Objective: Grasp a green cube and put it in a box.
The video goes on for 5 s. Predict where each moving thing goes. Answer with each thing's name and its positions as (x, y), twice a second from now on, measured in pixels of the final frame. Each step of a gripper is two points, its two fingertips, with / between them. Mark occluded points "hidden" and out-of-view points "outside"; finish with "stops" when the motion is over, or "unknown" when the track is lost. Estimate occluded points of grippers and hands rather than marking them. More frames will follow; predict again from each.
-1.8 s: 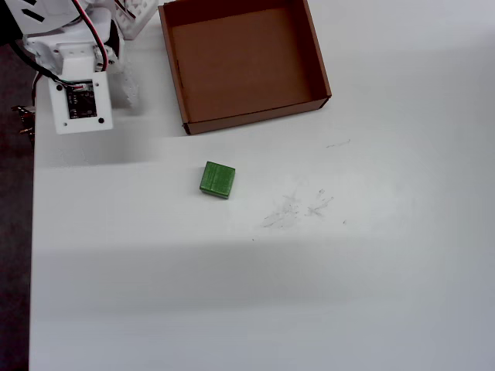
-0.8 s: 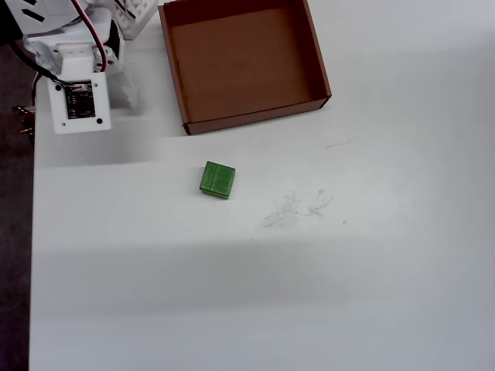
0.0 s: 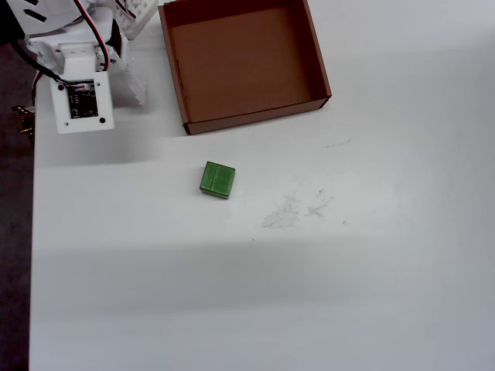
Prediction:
green cube: (217, 180) (217, 180) (217, 180) (217, 180) (217, 180) (217, 180) (215, 178) (212, 176) (210, 174) (205, 177) (200, 179)
gripper: (105, 106)/(124, 114) (106, 109)/(115, 113) (105, 117)/(118, 122) (145, 169)/(168, 177) (186, 208)/(211, 215) (193, 199)/(227, 210) (180, 199)/(205, 215) (197, 200)/(222, 216) (197, 191)/(211, 199) (193, 194)/(201, 199) (186, 193)/(193, 198)

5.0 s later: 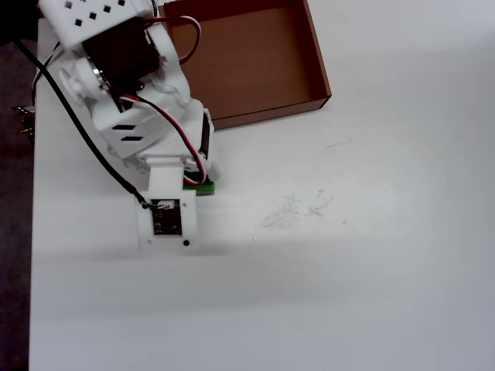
green cube: (200, 179) (200, 179) (199, 180) (196, 181) hidden hidden hidden hidden hidden (222, 63) (222, 63)
gripper: (186, 193)/(193, 198) (186, 197)/(204, 209) (183, 198)/(198, 209) (184, 196)/(191, 201) (195, 158)/(203, 162) (224, 80)/(234, 81) (216, 77)/(224, 77) (204, 83)/(227, 84) (208, 112)/(230, 115) (102, 144)/(106, 145) (102, 115)/(102, 115)

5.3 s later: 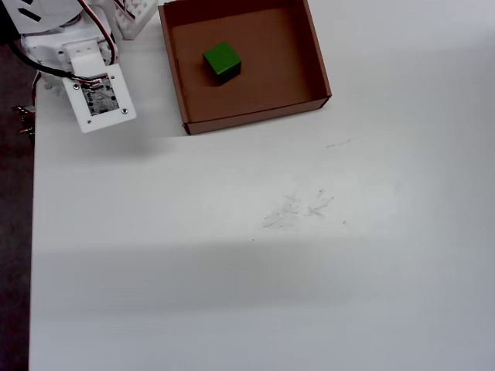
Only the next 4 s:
gripper: (100, 108)/(101, 108) (98, 108)/(104, 109) (99, 107)/(112, 110) stops

